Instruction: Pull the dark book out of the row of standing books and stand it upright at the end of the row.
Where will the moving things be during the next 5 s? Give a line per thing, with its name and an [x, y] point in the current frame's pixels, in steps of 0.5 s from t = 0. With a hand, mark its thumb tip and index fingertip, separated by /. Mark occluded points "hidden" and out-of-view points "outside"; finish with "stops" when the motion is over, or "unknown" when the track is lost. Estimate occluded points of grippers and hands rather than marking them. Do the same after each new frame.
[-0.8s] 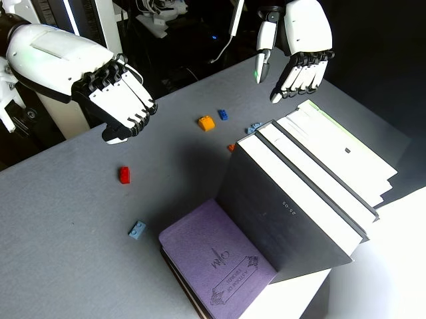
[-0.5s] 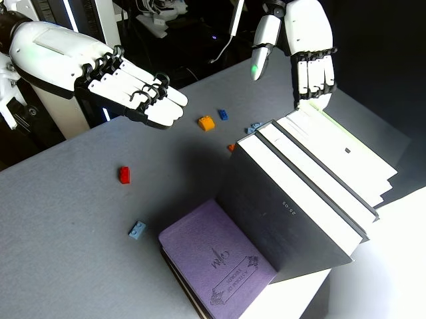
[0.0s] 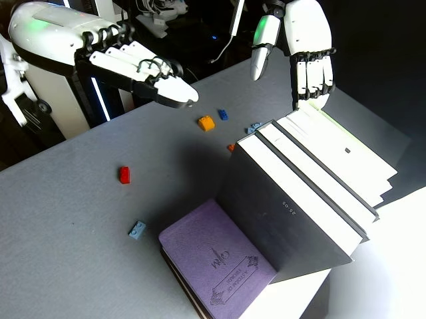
dark hardcover book: [292, 193] [292, 193] [292, 193] [292, 193] [286, 185] [275, 171] [264, 157] [251, 147] [243, 150] [243, 171] [237, 176]
left robot hand: [153, 78]/[188, 100] [182, 76]/[219, 114] [214, 79]/[253, 123] [232, 86]/[271, 130] [228, 83]/[262, 125] [214, 75]/[246, 112] [201, 67]/[230, 98] [187, 67]/[208, 95] [174, 82]/[189, 105] [165, 108]/[178, 129] [153, 106]/[169, 129]

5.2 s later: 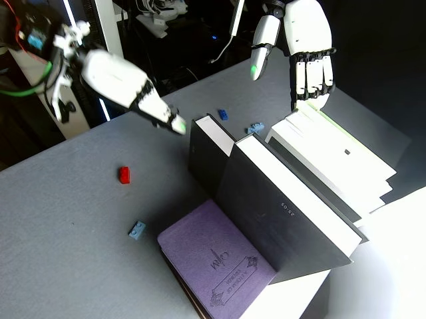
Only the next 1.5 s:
left robot hand: [146, 103]/[165, 126] [134, 101]/[144, 136] [120, 118]/[116, 183] [126, 110]/[121, 156]
right robot hand: [254, 80]/[300, 113] [253, 80]/[300, 113] [253, 80]/[298, 113] [253, 80]/[280, 109]

